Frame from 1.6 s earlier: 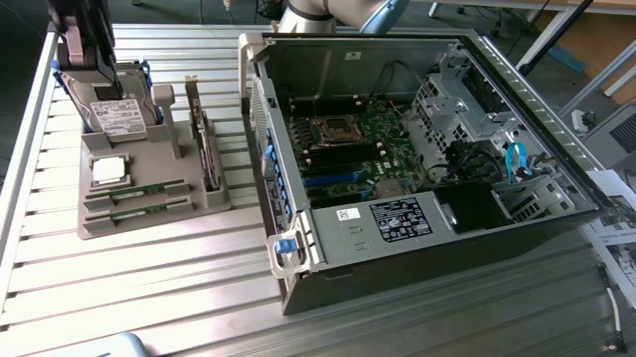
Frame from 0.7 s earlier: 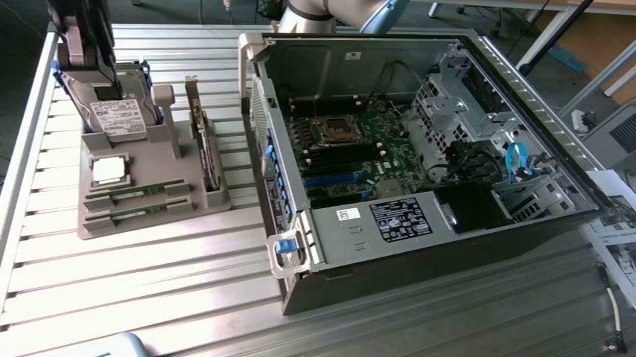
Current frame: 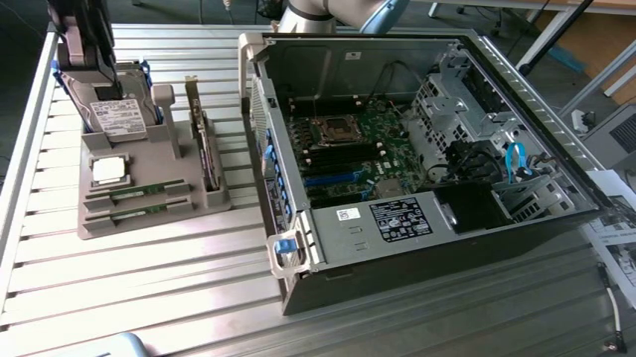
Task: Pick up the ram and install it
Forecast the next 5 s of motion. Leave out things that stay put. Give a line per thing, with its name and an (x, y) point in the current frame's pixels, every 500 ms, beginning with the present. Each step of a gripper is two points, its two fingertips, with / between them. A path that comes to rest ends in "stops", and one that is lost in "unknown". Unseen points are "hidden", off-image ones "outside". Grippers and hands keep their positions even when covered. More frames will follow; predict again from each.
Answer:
gripper: (111, 93)/(111, 94) (112, 93)/(112, 94) (112, 94)/(112, 94) (112, 95)/(112, 95) (113, 96)/(113, 96) (113, 96)/(113, 97) (114, 99)/(114, 99) (115, 103)/(115, 103) (117, 108)/(117, 108) (119, 113)/(119, 113) (121, 117)/(121, 118)

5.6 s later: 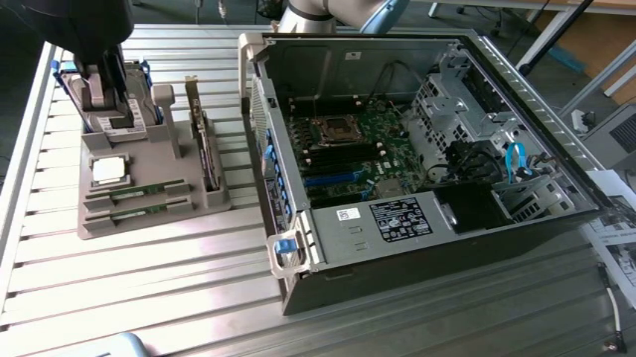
gripper: (123, 123)/(123, 123) (125, 126)/(125, 126) (125, 126)/(125, 126) (125, 126)/(125, 126) (125, 123)/(125, 129) (124, 122)/(125, 131) (125, 123)/(125, 132) stops

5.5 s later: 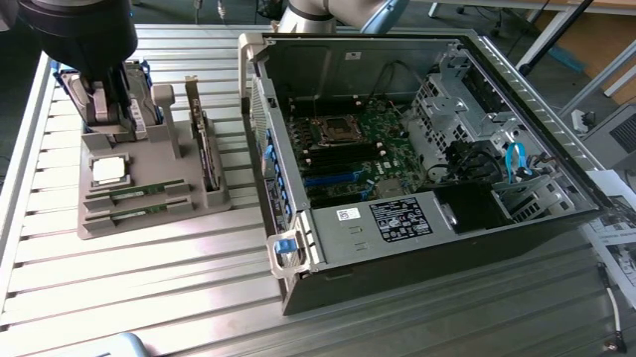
gripper: (126, 129)/(126, 138) (126, 132)/(126, 141) (125, 138)/(126, 148) (125, 142)/(125, 151) (125, 142)/(126, 152) (127, 145)/(127, 154) (128, 148)/(128, 157) (129, 151)/(130, 160) (131, 155)/(131, 164) stops

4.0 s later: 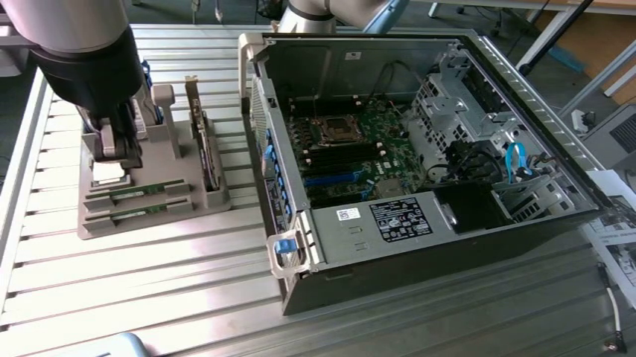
gripper: (131, 155)/(131, 164) (132, 157)/(133, 167) (132, 157)/(133, 167) (132, 157)/(132, 167) (132, 158)/(132, 167) (133, 161)/(134, 171) (135, 165)/(136, 175) (137, 169)/(137, 178) (139, 173)/(139, 183) stops

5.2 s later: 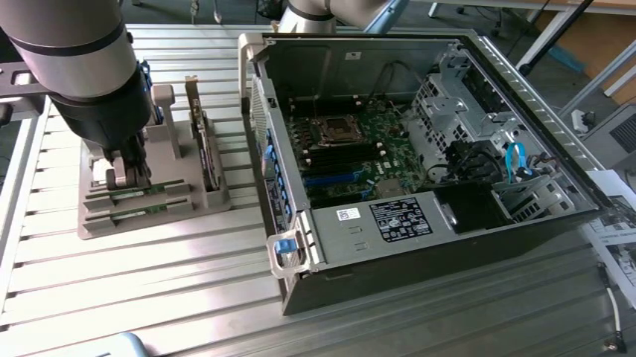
gripper: (141, 177)/(141, 187) (140, 178)/(141, 187) (141, 179)/(141, 188) (142, 181)/(142, 190) (143, 184)/(143, 193) (143, 187)/(144, 196) (144, 190)/(145, 199) (145, 192)/(146, 201) (146, 194)/(146, 203) stops

